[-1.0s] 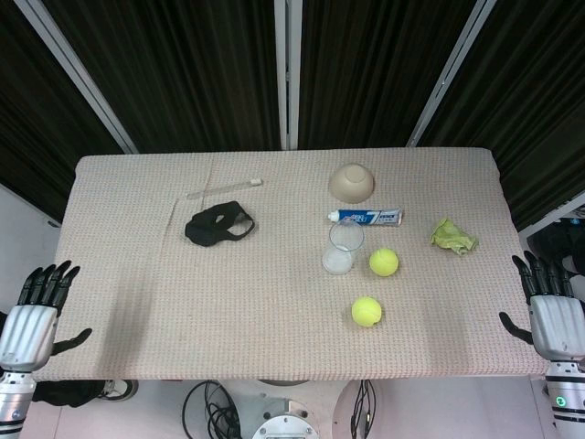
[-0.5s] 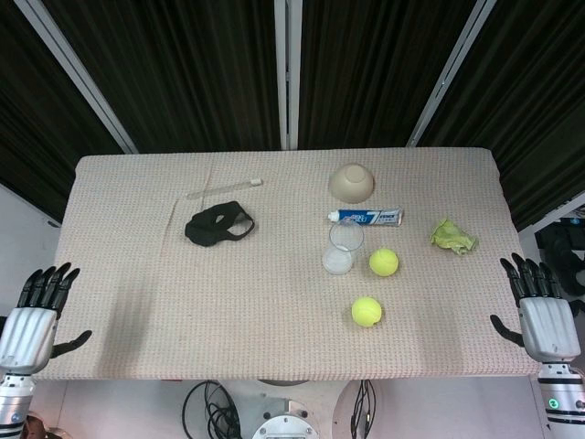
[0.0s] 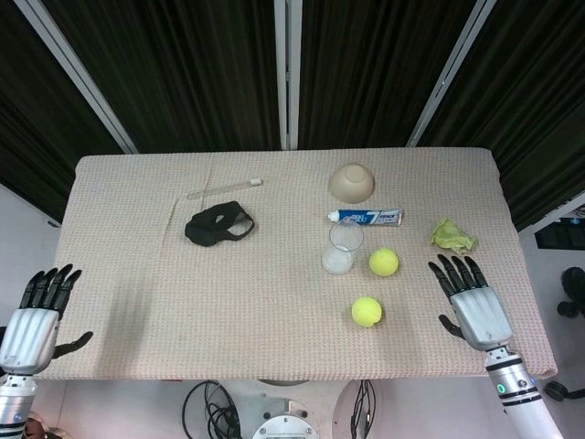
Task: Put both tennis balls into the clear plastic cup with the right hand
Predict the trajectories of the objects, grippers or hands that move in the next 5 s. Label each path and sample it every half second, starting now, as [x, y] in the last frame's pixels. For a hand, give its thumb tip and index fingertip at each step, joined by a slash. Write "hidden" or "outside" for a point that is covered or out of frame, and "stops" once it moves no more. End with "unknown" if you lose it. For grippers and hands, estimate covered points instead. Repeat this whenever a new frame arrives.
yellow tennis ball: [367, 312] [367, 312] [367, 312] [363, 317] [359, 268] [346, 234] [343, 243] [340, 256] stops
left robot hand: [92, 333]/[81, 271] [88, 334]/[75, 272] [89, 336]/[77, 274] [88, 337]/[75, 273] [86, 336]/[72, 273] stops
right robot hand: [440, 316]/[429, 262] [382, 327]/[356, 281] [374, 331]/[349, 289] [367, 332]/[348, 303] [360, 284]/[346, 252] [347, 250]/[335, 216] [349, 249]/[338, 209] [370, 258]/[362, 206] [399, 280]/[394, 231] [385, 281]/[376, 242] [385, 271]/[379, 241]

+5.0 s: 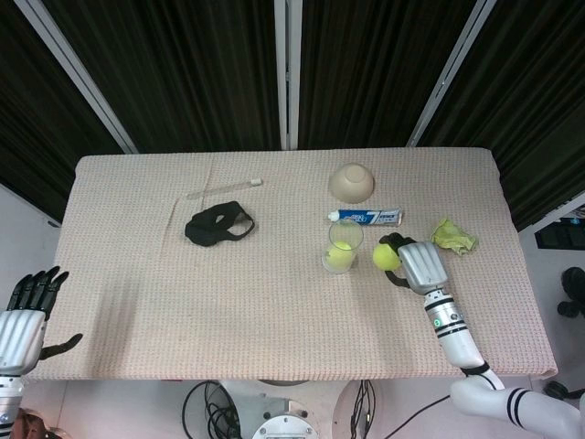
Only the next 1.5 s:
yellow tennis ball: [388, 256] [385, 223] [350, 225] [351, 240]
right robot hand: [385, 271]/[379, 241] [379, 241]/[378, 206] [347, 242]/[343, 209] [358, 252]/[361, 187]

